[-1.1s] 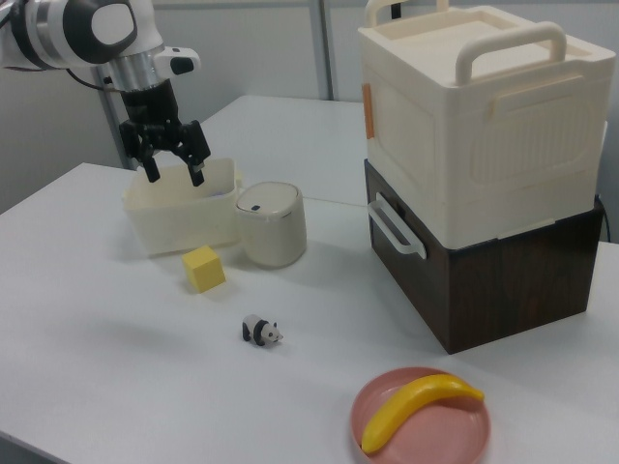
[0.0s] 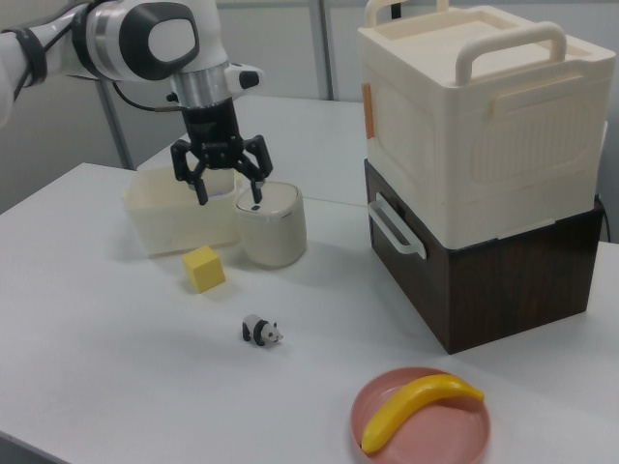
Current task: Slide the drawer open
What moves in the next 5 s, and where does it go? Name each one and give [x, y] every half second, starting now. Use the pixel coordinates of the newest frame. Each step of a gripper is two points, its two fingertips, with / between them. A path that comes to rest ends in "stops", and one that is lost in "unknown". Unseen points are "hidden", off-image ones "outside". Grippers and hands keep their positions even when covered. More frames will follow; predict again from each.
wooden drawer with white handle: [466, 219] [466, 219] [466, 219] [466, 219] [466, 219] [466, 219] [466, 219] [466, 219] [454, 223] [432, 231] [413, 237]
gripper: [258, 202]/[208, 204] [319, 212]/[269, 224] [369, 216]/[321, 237] [399, 221]/[358, 247] [395, 226]/[356, 250] [393, 229]/[359, 249] [395, 224]/[365, 243] [390, 221]/[378, 229] [387, 225]/[381, 229] [369, 231]/[362, 236] [327, 246]/[321, 250]

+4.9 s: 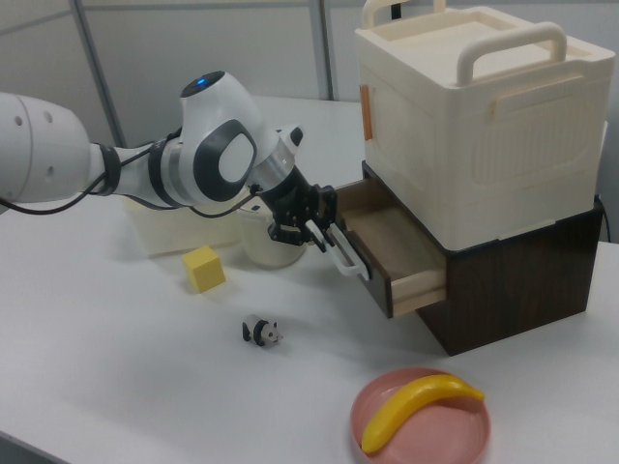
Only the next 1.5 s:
gripper: [332, 244]/[326, 249] [329, 241]/[312, 253] [295, 228]/[251, 246] [208, 223]/[166, 225]

